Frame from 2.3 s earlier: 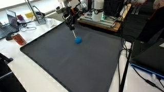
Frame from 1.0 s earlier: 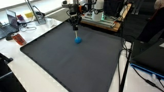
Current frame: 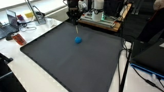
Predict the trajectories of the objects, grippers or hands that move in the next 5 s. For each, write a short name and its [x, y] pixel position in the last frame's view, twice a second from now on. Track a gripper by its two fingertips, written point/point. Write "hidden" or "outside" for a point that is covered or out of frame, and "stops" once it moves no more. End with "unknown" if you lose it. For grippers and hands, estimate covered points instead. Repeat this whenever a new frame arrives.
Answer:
thin wooden stick: [77, 29] [77, 21] [76, 21] [77, 25] [76, 29] [76, 31] [77, 34] [77, 35] stops
gripper: [75, 25]/[76, 25] [75, 15]/[76, 15] [74, 16]/[76, 16] [74, 21]/[76, 21] [75, 26]/[76, 26] [75, 26]/[76, 27] [75, 30]/[76, 31] [75, 32]/[76, 33] stops

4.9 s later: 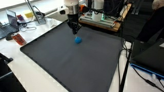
thin wooden stick: [76, 36] [76, 37] [76, 38] [77, 38] [77, 37] [76, 35] [75, 34] [73, 32] [71, 30] [69, 34] [69, 39]
gripper: [75, 33]/[76, 33] [75, 34]/[76, 34] [75, 35]/[76, 35] [75, 35]/[76, 36] [76, 34]/[77, 35] [75, 31]/[76, 32] [74, 30]/[75, 31] [71, 28]/[73, 29] [70, 26]/[71, 26] [67, 30]/[69, 31] [67, 37]/[68, 37]

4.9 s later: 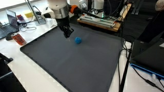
thin wooden stick: [69, 39] [70, 42] [72, 45] [76, 45] [78, 45] [78, 45] [78, 44] [78, 44] [75, 43] [73, 43] [73, 42]
gripper: [67, 36]/[68, 37] [67, 39]/[68, 40] [70, 42]/[71, 43] [74, 43]/[75, 44] [75, 43]/[76, 44] [75, 44]/[76, 45] [76, 43]/[77, 44] [76, 43]/[77, 44] [73, 41]/[74, 42] [70, 39]/[70, 40] [69, 38]/[70, 39]

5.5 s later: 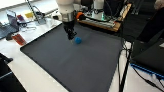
thin wooden stick: [72, 41] [74, 39] [75, 38] [75, 36] [75, 34] [75, 33] [75, 34] [74, 37] [74, 39] [74, 40] [75, 38]
gripper: [70, 38]/[71, 39] [73, 36]/[74, 36] [74, 34]/[75, 34] [74, 32]/[75, 32] [74, 31]/[75, 31] [73, 29]/[74, 29] [73, 31]/[73, 31] [72, 34]/[72, 34] [71, 36]/[71, 36] [71, 37]/[72, 37] [73, 35]/[73, 35]

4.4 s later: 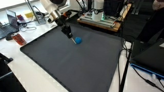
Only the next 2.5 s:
thin wooden stick: [74, 40] [75, 39] [77, 34] [80, 30] [82, 25] [84, 22]
gripper: [71, 37]/[72, 37] [72, 36]/[73, 36] [75, 31]/[76, 31] [77, 25]/[78, 25] [81, 19]/[82, 20] [83, 17]/[84, 18]

